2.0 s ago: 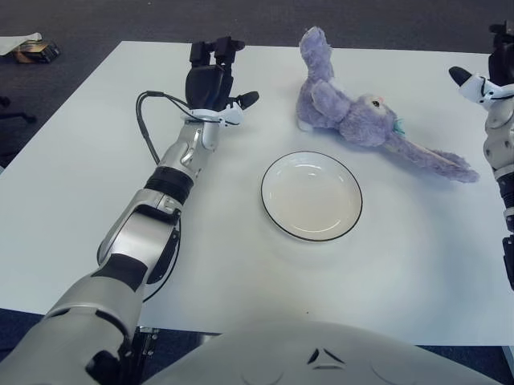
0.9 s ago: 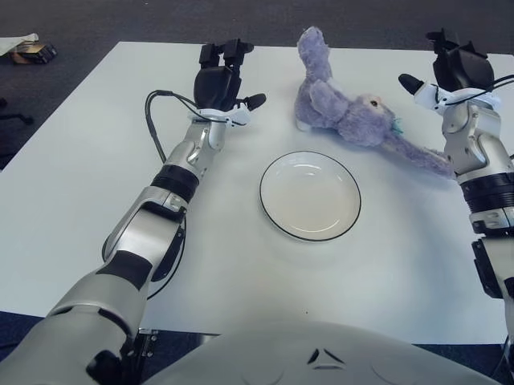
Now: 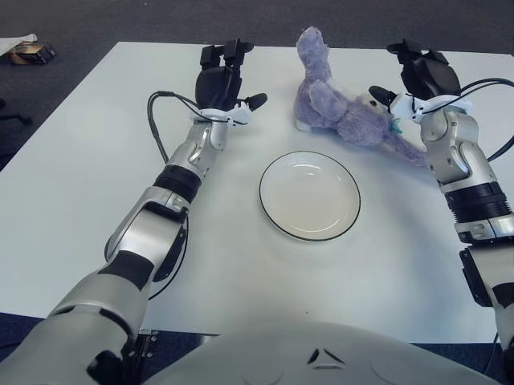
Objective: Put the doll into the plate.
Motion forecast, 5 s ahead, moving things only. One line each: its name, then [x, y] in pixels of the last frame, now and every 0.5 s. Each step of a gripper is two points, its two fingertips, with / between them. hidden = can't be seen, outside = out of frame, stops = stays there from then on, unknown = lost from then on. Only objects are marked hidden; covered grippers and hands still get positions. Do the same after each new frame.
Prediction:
left gripper: [267, 97]/[254, 46] [268, 97]/[255, 47] [268, 98]/[254, 48] [267, 99]/[253, 49] [267, 100]/[252, 51] [267, 101]/[254, 51] [268, 102]/[255, 51] [268, 105]/[254, 55] [265, 109]/[251, 60] [265, 113]/[252, 64] [262, 117]/[250, 69]
right gripper: [369, 89]/[387, 47] [357, 106]/[365, 68] [356, 115]/[362, 80] [355, 125]/[358, 92] [354, 133]/[355, 102] [351, 136]/[354, 103] [350, 137]/[356, 102] [350, 139]/[358, 102] [347, 141]/[356, 103] [346, 142]/[356, 106] [350, 145]/[356, 108]

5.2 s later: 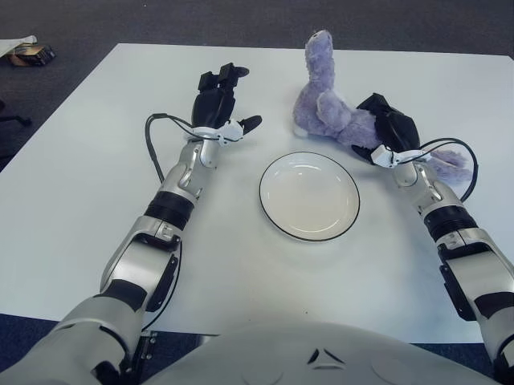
purple plush bunny: [354, 120] [355, 119] [354, 116] [348, 118] [340, 122] [332, 126] [327, 141] [324, 159] [321, 172] [326, 176] [336, 178]
white plate with dark rim: [310, 196] [310, 196] [310, 196] [310, 196] [310, 196] [310, 196] [310, 196] [310, 196] [310, 196] [317, 201] [324, 202]
left gripper: [261, 118]/[249, 71] [255, 129]/[245, 86] [248, 143]/[244, 105] [244, 150]/[243, 114] [242, 152]/[242, 117] [240, 154]/[240, 120] [240, 154]/[239, 120] [240, 152]/[238, 119] [241, 151]/[237, 119] [236, 146]/[239, 121] [232, 143]/[242, 122]
right gripper: [352, 147]/[356, 109] [353, 144]/[356, 106] [353, 142]/[356, 103] [352, 146]/[352, 105] [349, 152]/[345, 109] [346, 158]/[338, 112] [346, 173]/[334, 127] [348, 190]/[330, 144] [353, 201]/[328, 156] [359, 208]/[333, 164] [367, 209]/[340, 163]

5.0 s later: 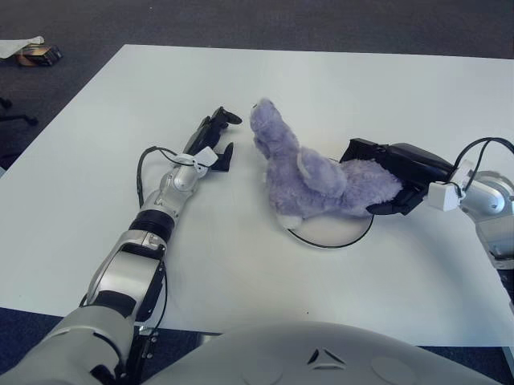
purple plush bunny: [336, 178] [350, 170] [360, 164] stops
right gripper: [367, 209]/[340, 163] [397, 189]/[355, 143] [427, 169]/[371, 122] [457, 138]/[379, 96] [474, 115]/[386, 79] [463, 114]/[389, 81] [441, 119]/[387, 91] [408, 134]/[376, 99] [397, 147]/[368, 114] [395, 157]/[365, 124] [395, 165]/[362, 133]

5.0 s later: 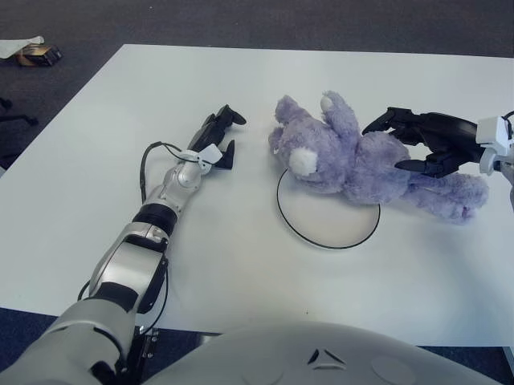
purple plush bunny: [359, 163] [358, 165] [358, 168] [361, 171] [364, 174] [366, 175] [374, 177] [375, 178] [375, 179] [373, 178] [368, 175]
right gripper: [395, 165]/[362, 133] [396, 173]/[360, 139] [399, 183]/[360, 146] [398, 198]/[363, 153] [397, 210]/[367, 158] [398, 209]/[371, 157] [402, 209]/[380, 156] [398, 206]/[382, 155] [394, 203]/[385, 154] [392, 200]/[385, 153] [391, 198]/[383, 152]

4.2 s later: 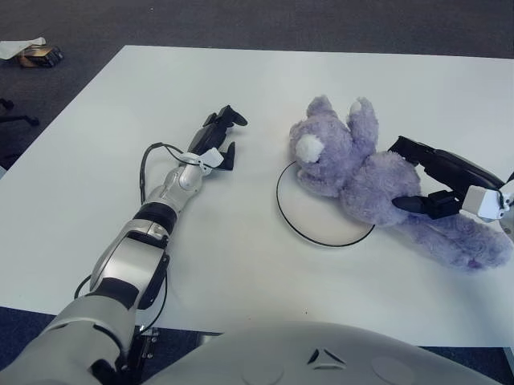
purple plush bunny: [376, 180] [371, 177] [366, 174] [359, 165] [346, 158] [337, 163] [335, 173] [333, 182] [332, 185] stops
right gripper: [392, 201]/[386, 153] [391, 199]/[384, 153] [391, 197]/[382, 152] [392, 191]/[382, 148] [394, 183]/[384, 145] [394, 180]/[384, 149] [395, 184]/[382, 158] [397, 188]/[380, 167] [396, 190]/[378, 168] [395, 192]/[378, 166] [395, 193]/[379, 158]

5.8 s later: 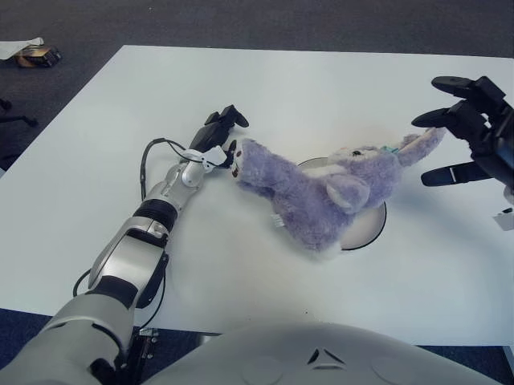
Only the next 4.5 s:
left gripper: [235, 140]/[248, 126] [234, 140]/[247, 126] [231, 139]/[242, 124] [228, 139]/[237, 122] [226, 138]/[233, 119] [229, 137]/[228, 117] [227, 135]/[221, 115] [220, 128]/[212, 113] [211, 121]/[204, 111] [201, 117]/[195, 109]
right gripper: [422, 179]/[412, 123] [473, 132]/[476, 61] [460, 140]/[459, 71] [447, 148]/[441, 80] [440, 144]/[435, 88] [442, 120]/[447, 92] [435, 109]/[444, 102] [418, 117]/[423, 117] stops

